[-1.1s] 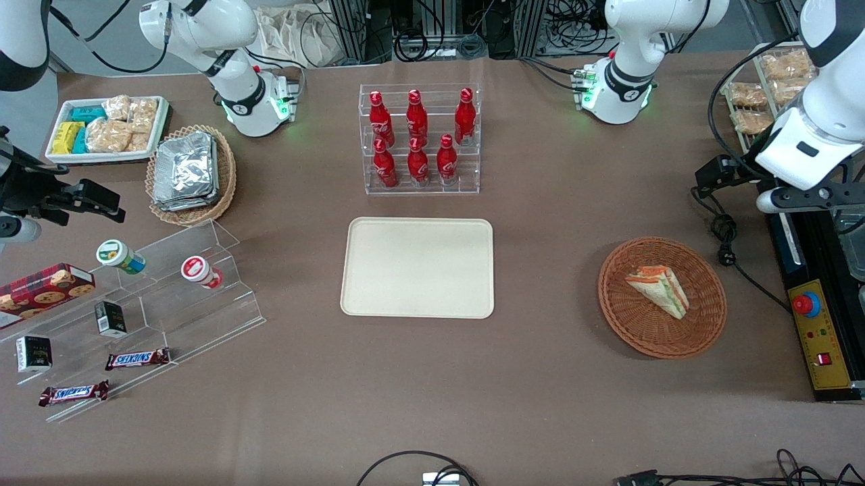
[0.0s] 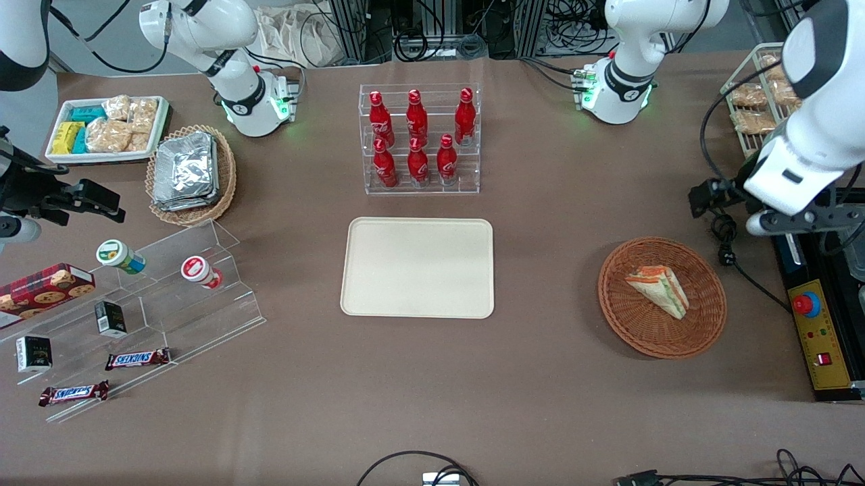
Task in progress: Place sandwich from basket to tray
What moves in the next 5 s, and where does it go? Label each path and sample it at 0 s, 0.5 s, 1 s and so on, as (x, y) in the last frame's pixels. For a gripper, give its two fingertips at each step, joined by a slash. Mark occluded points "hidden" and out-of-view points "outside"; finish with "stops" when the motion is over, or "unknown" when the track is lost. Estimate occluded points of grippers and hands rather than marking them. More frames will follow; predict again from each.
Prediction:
wrapped triangular sandwich: (660, 290) (660, 290) (660, 290) (660, 290) (660, 290) (661, 290) (665, 289) (673, 284) (628, 260) (548, 259) (492, 275)
gripper: (696, 213)/(746, 208) (667, 269)/(703, 249) (647, 282)/(676, 259) (646, 281)/(675, 258) (645, 285)/(672, 263) (652, 285)/(669, 271) (663, 282)/(670, 277) (677, 268)/(685, 266) (633, 237)/(642, 237) (543, 225)/(552, 226) (491, 251)/(498, 252)

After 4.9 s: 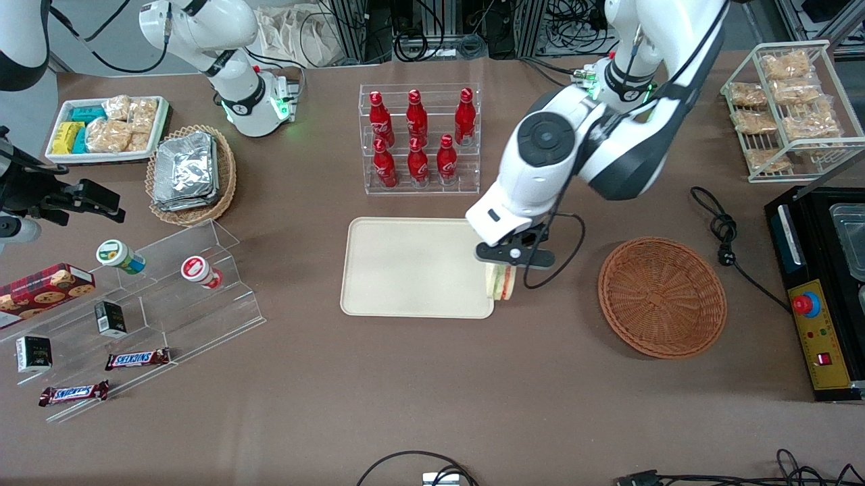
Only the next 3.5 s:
wrapped triangular sandwich: (500, 273) (471, 281) (464, 282) (463, 280) stops
gripper: (501, 246)/(508, 247) (468, 257)/(474, 258) (462, 263)/(468, 264) (459, 262)/(472, 263) (445, 261)/(481, 264) (449, 268)/(489, 270) (545, 277)/(592, 282) (661, 232)/(714, 230)

